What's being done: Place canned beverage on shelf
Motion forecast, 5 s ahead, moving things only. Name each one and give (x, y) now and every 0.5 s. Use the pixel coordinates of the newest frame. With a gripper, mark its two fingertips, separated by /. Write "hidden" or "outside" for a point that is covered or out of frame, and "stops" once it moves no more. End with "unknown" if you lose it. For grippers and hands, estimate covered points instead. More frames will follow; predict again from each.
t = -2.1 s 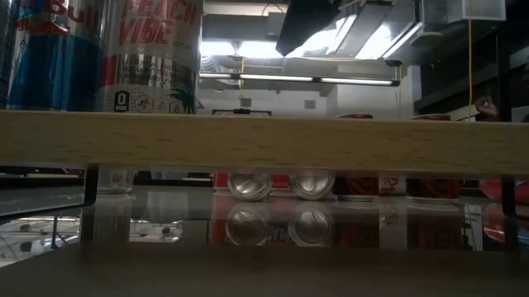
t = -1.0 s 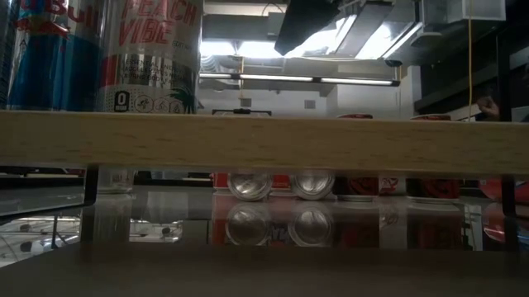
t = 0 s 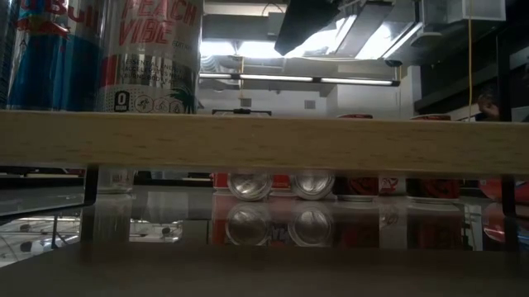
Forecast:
white Celsius Peach Vibe can: hidden hidden hidden hidden hidden hidden hidden (180, 35) (199, 30) (217, 25) (226, 19)
right gripper: (276, 50)/(283, 56) (276, 50)/(283, 56) (276, 50)/(282, 56) (275, 50)/(282, 55) outside outside (211, 25)/(188, 26) (201, 22)/(182, 30) (208, 21)/(194, 32) (215, 21)/(207, 35) (224, 28)/(220, 25)

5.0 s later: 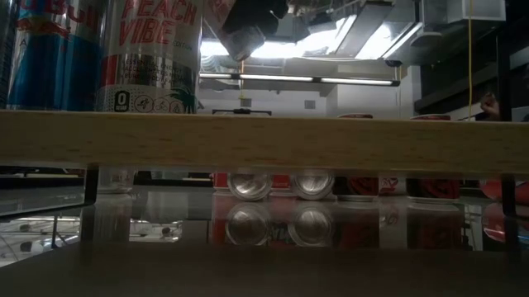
white Celsius Peach Vibe can: (226, 19) (231, 16) (231, 16) (231, 16) (258, 4) hidden hidden (364, 2) (364, 5) (386, 4) (364, 3)
white Celsius Peach Vibe can: (153, 33) (153, 33) (153, 33) (153, 33) (153, 33) (153, 33) (153, 33) (153, 33) (147, 32) (145, 32) (142, 32)
right gripper: (224, 28)/(220, 25) (220, 26)/(226, 43) (216, 25)/(222, 41) (216, 25)/(222, 41) (248, 5)/(246, 22) outside outside (380, 0)/(312, 17) (395, 0)/(305, 21) (426, 0)/(316, 20) (401, 0)/(308, 25)

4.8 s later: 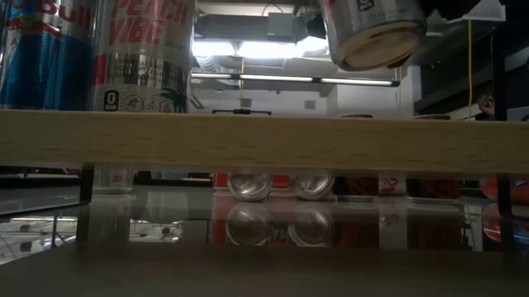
white Celsius Peach Vibe can: (368, 5) (357, 0) hidden hidden (276, 3) (297, 17) (309, 45) (304, 59) (301, 69) (298, 71) (295, 73)
white Celsius Peach Vibe can: (145, 32) (137, 32) stops
right gripper: (401, 0)/(308, 25) outside outside outside outside (296, 8)/(262, 49) (292, 43)/(258, 73) (291, 70)/(254, 95) (290, 88)/(251, 108) (287, 92)/(251, 110) (280, 95)/(246, 111)

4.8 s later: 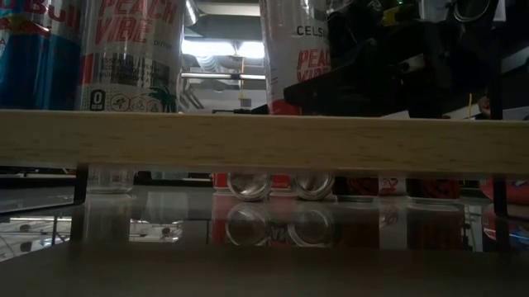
white Celsius Peach Vibe can: (297, 72) (293, 74) (291, 75) (290, 76) (289, 76) (289, 76) (295, 64) (303, 36) (293, 33) (284, 29) (263, 26)
right gripper: (283, 93)/(250, 111) (275, 97)/(239, 111) (271, 99)/(235, 111) (270, 99)/(234, 111) (269, 100)/(234, 111) (269, 100)/(234, 111) (283, 92)/(250, 113) (311, 66)/(250, 101) (314, 78)/(260, 104) (318, 90)/(269, 107) (320, 100)/(277, 109)

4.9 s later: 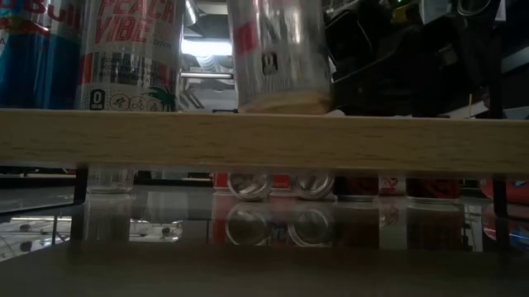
white Celsius Peach Vibe can: (277, 26) (208, 22) (139, 17) (101, 13) (49, 14) (36, 16) (35, 17) (36, 17) (38, 16) (43, 15) (48, 16)

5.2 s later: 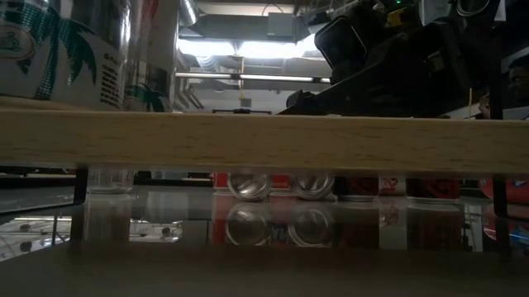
white Celsius Peach Vibe can: (50, 17) (51, 17) (52, 18) (56, 19) (60, 20) stops
left gripper: outside outside outside outside outside outside outside outside outside (224, 44)/(240, 19) (236, 65)/(262, 42)
right gripper: (314, 106)/(278, 114) (314, 106)/(278, 114) (314, 106)/(278, 114) (314, 106)/(278, 114) (314, 106)/(278, 114) (314, 106)/(278, 114) (314, 106)/(278, 114) (314, 106)/(277, 114) (317, 74)/(267, 78) (333, 22)/(282, 28) (321, 17)/(308, 31)

